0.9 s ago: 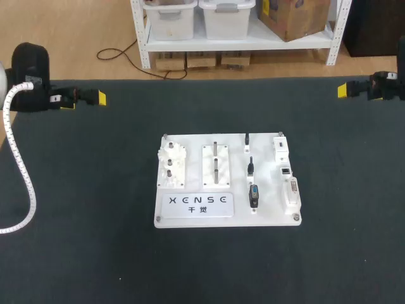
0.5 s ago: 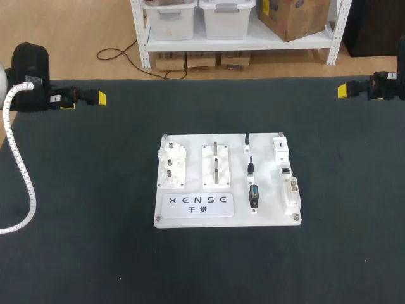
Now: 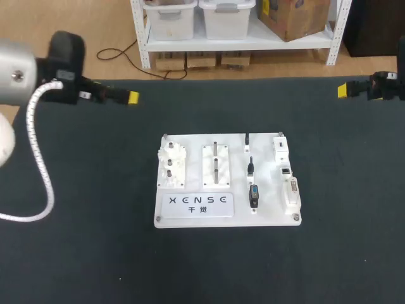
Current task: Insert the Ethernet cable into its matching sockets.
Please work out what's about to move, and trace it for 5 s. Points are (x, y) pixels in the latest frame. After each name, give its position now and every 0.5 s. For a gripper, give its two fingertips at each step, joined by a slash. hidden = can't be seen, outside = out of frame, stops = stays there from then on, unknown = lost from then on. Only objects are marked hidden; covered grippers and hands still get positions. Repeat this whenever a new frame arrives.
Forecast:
robot's left gripper: (108, 91)/(135, 99) (167, 107)/(183, 129) (187, 125)/(186, 156) (186, 137)/(186, 168) stops
robot's right gripper: (341, 94)/(368, 96) (341, 94)/(368, 96) (341, 94)/(368, 96) (341, 94)/(368, 96) (341, 94)/(368, 96) (329, 101)/(356, 103) (280, 127)/(311, 126) (251, 148)/(285, 141) (241, 162)/(277, 154) (236, 168)/(273, 162) (239, 169)/(267, 164)

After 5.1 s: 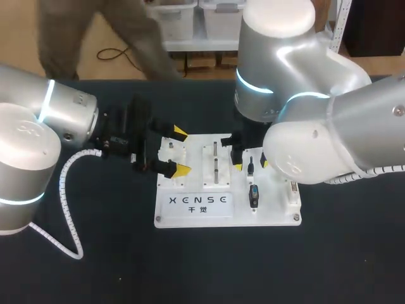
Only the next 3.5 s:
black Ethernet cable plug: (251, 167) (252, 167) (268, 158) (280, 154) (283, 157) (287, 159) (288, 162) (288, 165)
robot's right gripper: (241, 168)/(264, 165) (250, 168)/(255, 167) (259, 158)/(265, 157) (281, 155)/(287, 155) (285, 160)/(291, 159) (285, 161)/(291, 161) (286, 164)/(292, 163) (285, 166)/(291, 165)

